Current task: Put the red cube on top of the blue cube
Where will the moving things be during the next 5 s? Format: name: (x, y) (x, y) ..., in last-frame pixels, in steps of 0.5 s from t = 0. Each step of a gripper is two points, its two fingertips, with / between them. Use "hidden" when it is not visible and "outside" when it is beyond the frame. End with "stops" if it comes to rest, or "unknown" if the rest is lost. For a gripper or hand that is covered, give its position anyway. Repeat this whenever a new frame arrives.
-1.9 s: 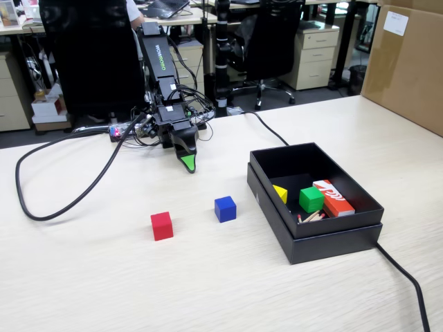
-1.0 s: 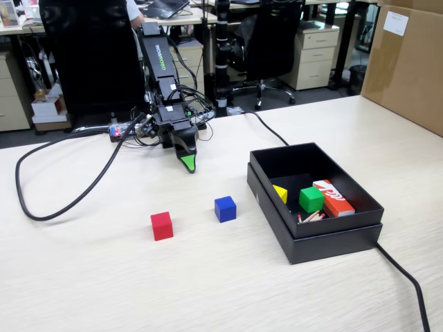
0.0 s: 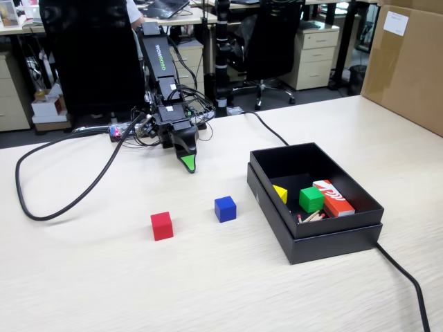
black robot gripper: (193, 154)/(192, 172) (186, 148)/(186, 164) (180, 143)/(181, 155) (169, 156)/(172, 163) (161, 188)/(165, 188) (161, 220)/(163, 214) (158, 230)/(161, 222) (161, 215)/(163, 210) (162, 220)/(163, 213) (161, 231)/(162, 222) (161, 239)/(161, 227)

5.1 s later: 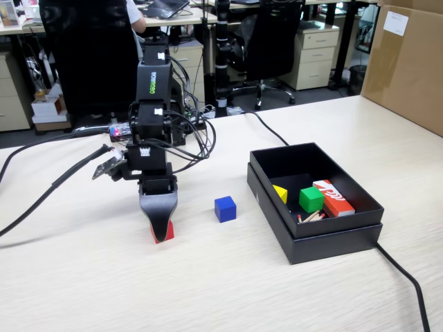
red cube: (162, 228) (162, 228) (161, 223) (157, 190) (194, 174) (224, 167) (225, 185) (224, 187) (224, 189) stops
black robot gripper: (161, 241)/(161, 228) (162, 239)/(161, 228) (161, 235)/(161, 224) (156, 203)/(157, 194) (196, 186)/(193, 177) (228, 178)/(222, 170) (229, 196)/(224, 187) (227, 198)/(222, 189) (228, 199)/(223, 190) stops

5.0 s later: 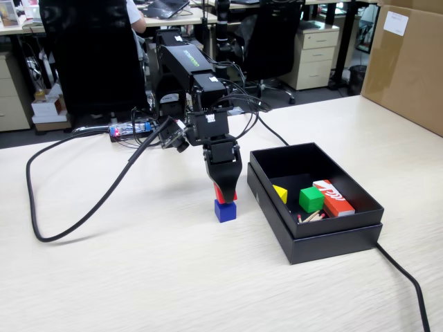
black robot gripper: (229, 203)/(224, 193) (228, 203)/(223, 194) (231, 204)/(223, 195) (230, 189)/(220, 184) (219, 176)/(211, 177) (207, 163)/(200, 173) (196, 153)/(191, 169) (196, 152)/(191, 171) stops

